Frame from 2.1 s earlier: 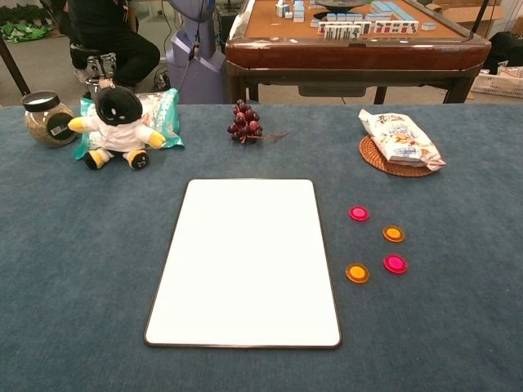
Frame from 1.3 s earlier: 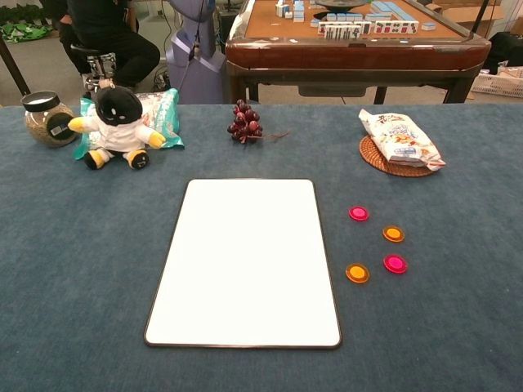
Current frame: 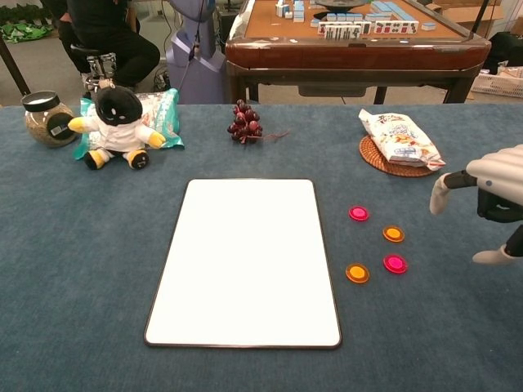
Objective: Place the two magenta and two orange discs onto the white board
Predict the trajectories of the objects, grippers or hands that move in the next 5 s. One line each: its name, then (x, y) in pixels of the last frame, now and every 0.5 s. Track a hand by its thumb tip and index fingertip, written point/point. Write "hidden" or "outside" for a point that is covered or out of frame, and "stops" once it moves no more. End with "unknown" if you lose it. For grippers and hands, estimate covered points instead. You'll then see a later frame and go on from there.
magenta disc: (395, 264) (395, 264) (395, 264) (395, 264) (395, 264) (388, 261) (365, 251) (327, 274) (308, 298) stops
five-fingered robot hand: (475, 258)/(436, 212) (447, 281)/(417, 243) (421, 277)/(396, 245) (409, 277)/(388, 249) (405, 276)/(387, 252) (396, 272)/(382, 250) (374, 262)/(359, 240) (337, 280)/(316, 252) (329, 272)/(305, 239) (348, 225)/(328, 195) (366, 202)/(351, 177)

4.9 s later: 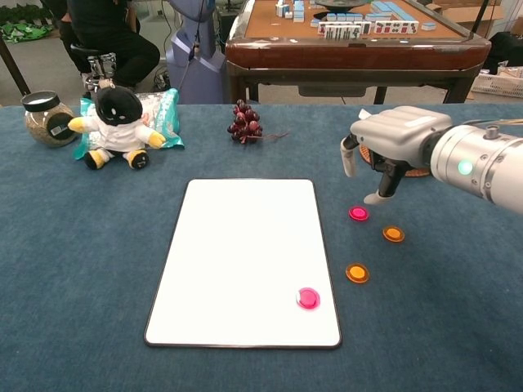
magenta disc: (359, 213) (359, 213) (359, 213) (358, 212) (358, 212) (358, 212) (341, 218) (305, 233) (279, 271) (259, 297) (259, 297)
five-fingered robot hand: (366, 200)/(351, 175) (366, 211)/(352, 189) (365, 220)/(353, 199) (360, 221)/(350, 202) (360, 222)/(350, 203) (363, 221)/(354, 203) (347, 228)/(336, 210) (314, 244)/(298, 222) (288, 283)/(270, 259) (275, 307)/(250, 278) (297, 287)/(266, 252)

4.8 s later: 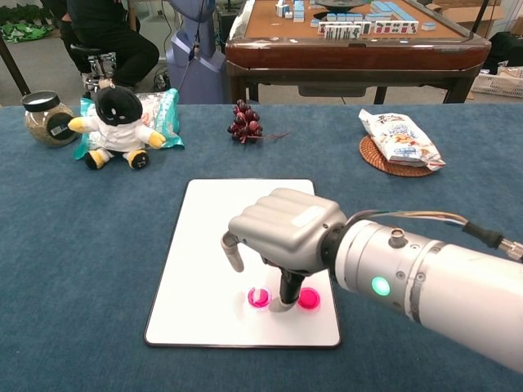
orange disc: hidden (357, 273) (357, 273) (357, 273) (357, 273) (358, 272) (353, 262) (327, 219) (300, 201) (280, 216) (280, 216)
five-fingered robot hand: (271, 306)/(239, 270) (326, 265)/(297, 232) (364, 273)/(335, 241) (371, 283)/(348, 255) (371, 284)/(351, 261) (368, 284)/(350, 261) (360, 275)/(345, 253) (332, 231)/(320, 210) (306, 211)/(295, 189) (289, 218)/(265, 180) (353, 215)/(329, 182)

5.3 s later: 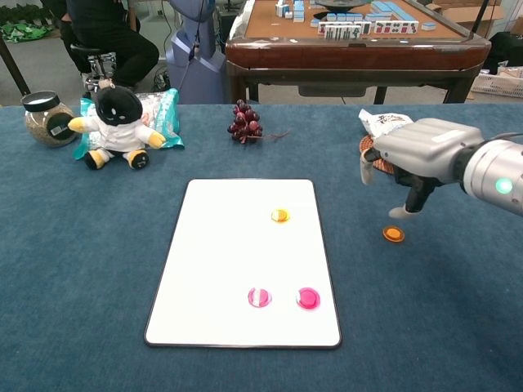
orange disc: (393, 234) (393, 234) (393, 234) (393, 234) (392, 234) (357, 211) (300, 199) (263, 202) (245, 207) (241, 214) (241, 214)
five-fingered robot hand: (391, 213)/(367, 183) (409, 239)/(386, 212) (406, 243)/(388, 220) (401, 245)/(385, 225) (398, 245)/(384, 226) (361, 222)/(351, 204) (304, 210)/(296, 192) (266, 212)/(259, 194) (250, 214)/(236, 187) (259, 213)/(236, 175) (337, 200)/(317, 166)

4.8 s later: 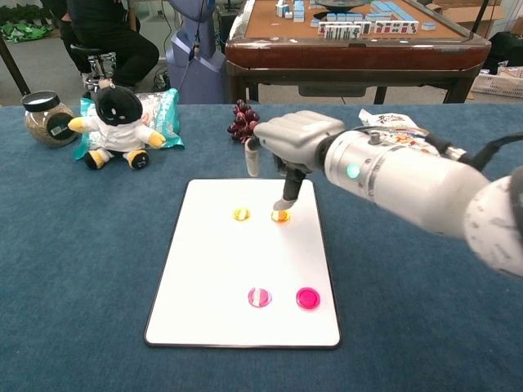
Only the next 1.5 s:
five-fingered robot hand: (275, 207)/(253, 175) (430, 191)/(413, 152) (521, 181)/(508, 138) outside

